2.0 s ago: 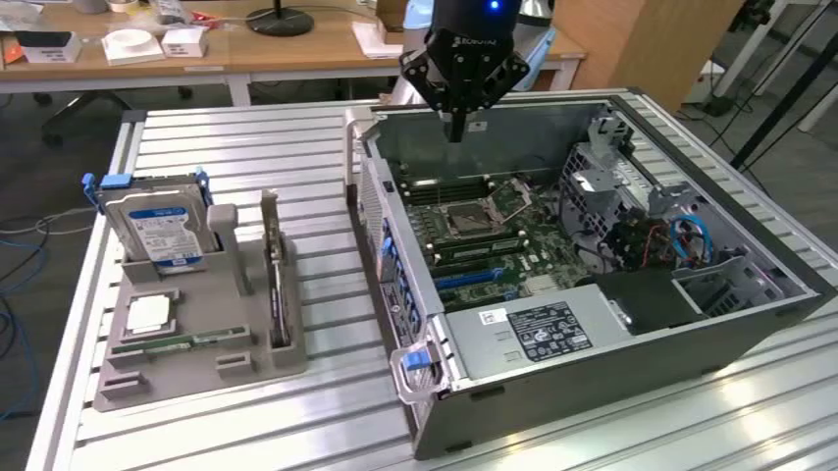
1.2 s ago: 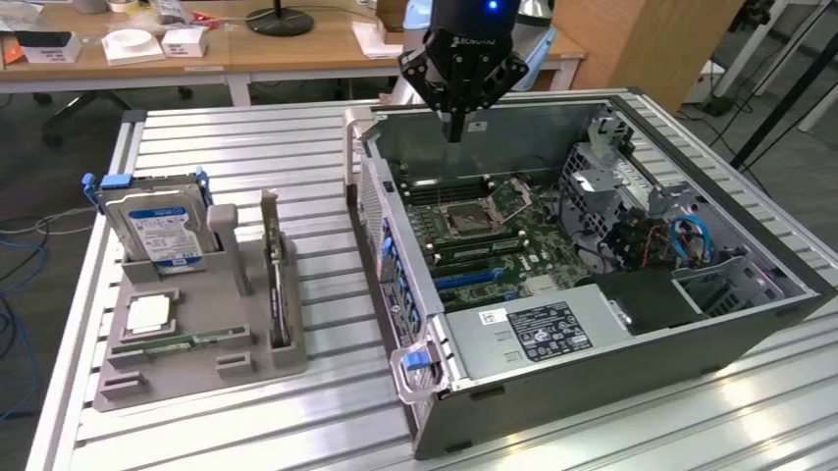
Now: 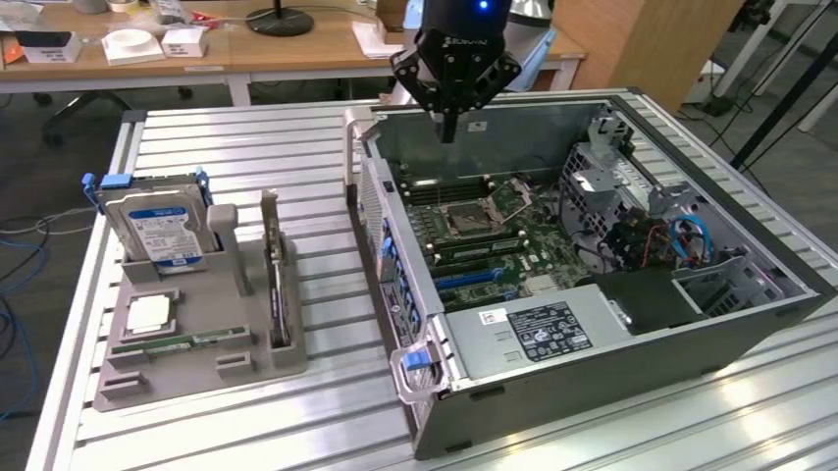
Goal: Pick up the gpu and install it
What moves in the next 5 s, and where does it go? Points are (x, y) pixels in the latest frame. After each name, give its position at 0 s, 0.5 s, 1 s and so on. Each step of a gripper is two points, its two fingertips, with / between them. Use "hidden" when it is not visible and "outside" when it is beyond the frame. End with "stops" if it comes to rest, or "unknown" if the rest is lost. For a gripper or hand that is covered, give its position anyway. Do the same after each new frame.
gripper: (443, 141)/(442, 141) (434, 141)/(434, 141) (426, 142)/(426, 142) (418, 143)/(418, 143) (410, 144)/(410, 144) (402, 144)/(402, 144) (395, 145)/(394, 145) (387, 146)/(387, 146) (382, 146)/(381, 146) (376, 147)/(376, 147) (371, 147)/(370, 147)

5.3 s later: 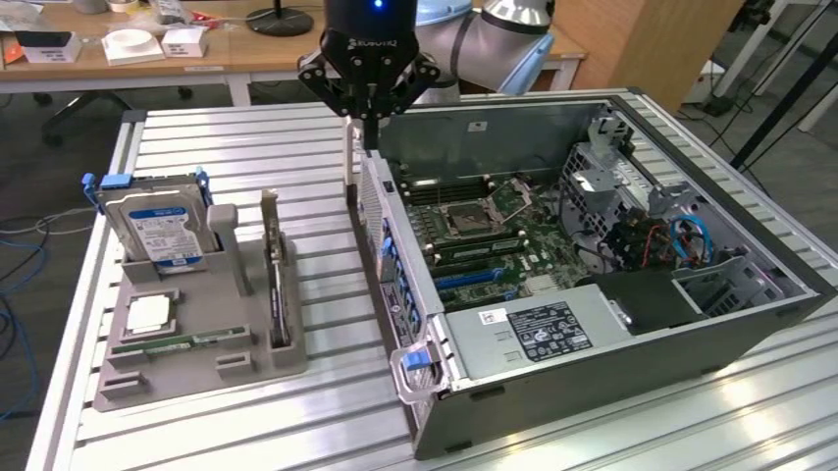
gripper: (369, 147)/(369, 147) (365, 148)/(364, 148) (360, 148)/(359, 148) (355, 149)/(354, 149) (350, 149)/(350, 149) (343, 150)/(342, 150) (333, 151)/(333, 151) (322, 152)/(322, 152) (313, 153)/(312, 153) (301, 154)/(301, 155) (288, 156)/(288, 156)

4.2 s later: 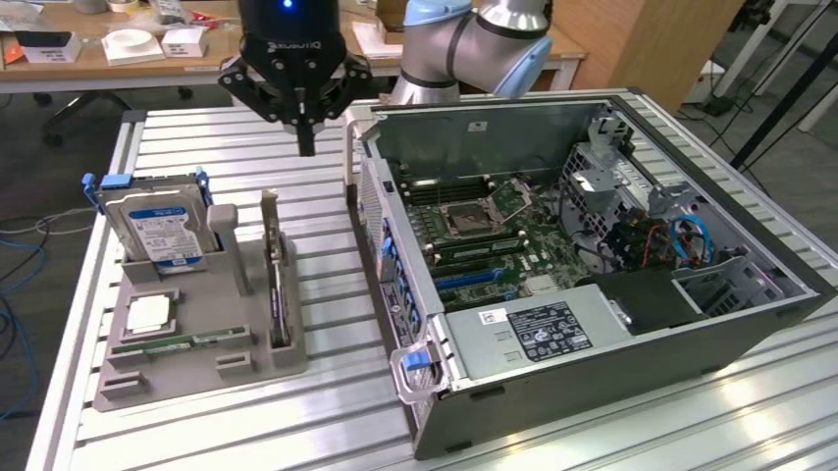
gripper: (309, 154)/(308, 154) (296, 155)/(296, 155) (283, 156)/(282, 156) (269, 157)/(268, 158) (256, 159)/(255, 159) (245, 160)/(245, 160) stops

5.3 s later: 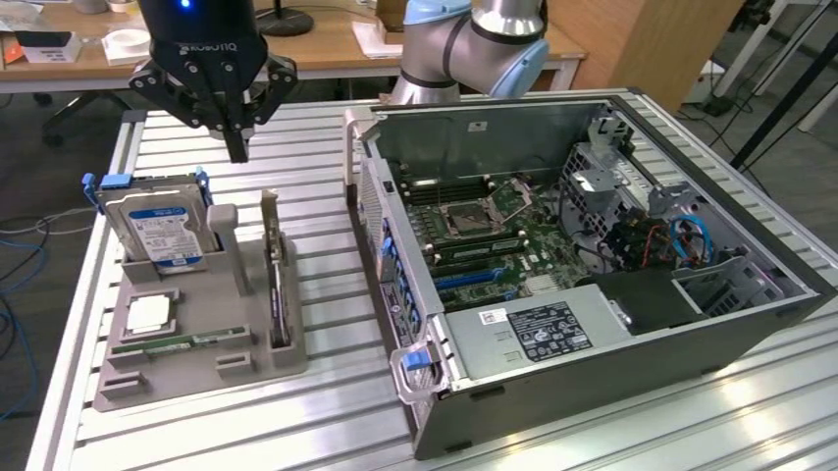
gripper: (241, 160)/(241, 160) (242, 160)/(240, 160) (252, 160)/(230, 161) (261, 158)/(220, 160) (264, 157)/(217, 160) (264, 157)/(217, 160) (264, 159)/(217, 162) (266, 162)/(219, 165) (268, 166)/(221, 169) (269, 170)/(222, 173) (270, 174)/(223, 178)

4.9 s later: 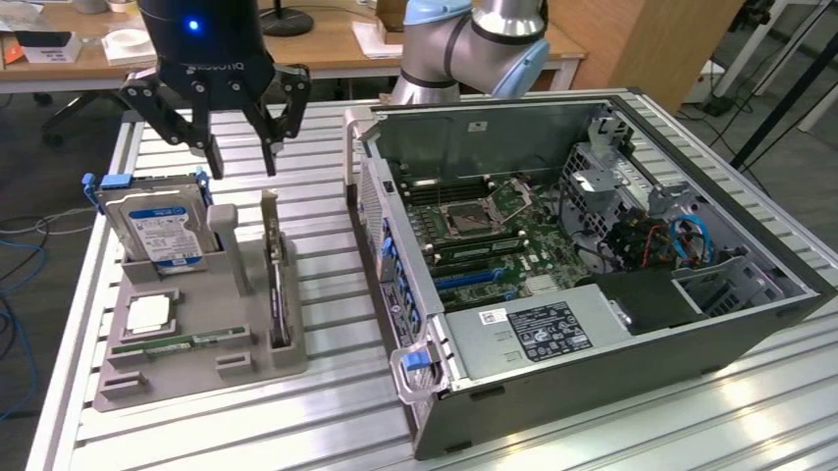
gripper: (270, 174)/(223, 177) (271, 178)/(224, 181) (272, 182)/(225, 185) (273, 186)/(226, 190) (274, 190)/(227, 194) (275, 194)/(228, 198) (276, 198)/(229, 201) (277, 201)/(230, 205) (279, 205)/(232, 209) (282, 210)/(235, 214) (285, 213)/(239, 217)

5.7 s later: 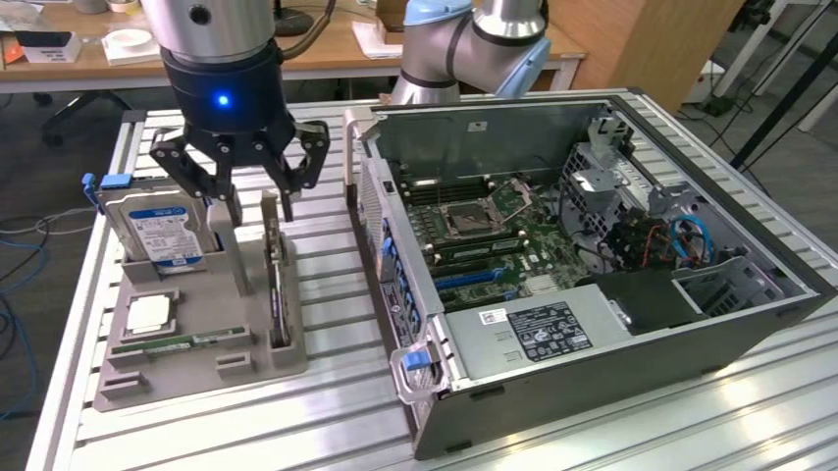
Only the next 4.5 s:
gripper: (287, 218)/(241, 222) (288, 223)/(243, 227) (289, 227)/(244, 231) (289, 227)/(244, 231) (289, 227)/(244, 231) (289, 229)/(244, 233) (290, 232)/(245, 236) (290, 235)/(246, 240) (291, 240)/(247, 244) (291, 244)/(248, 248)

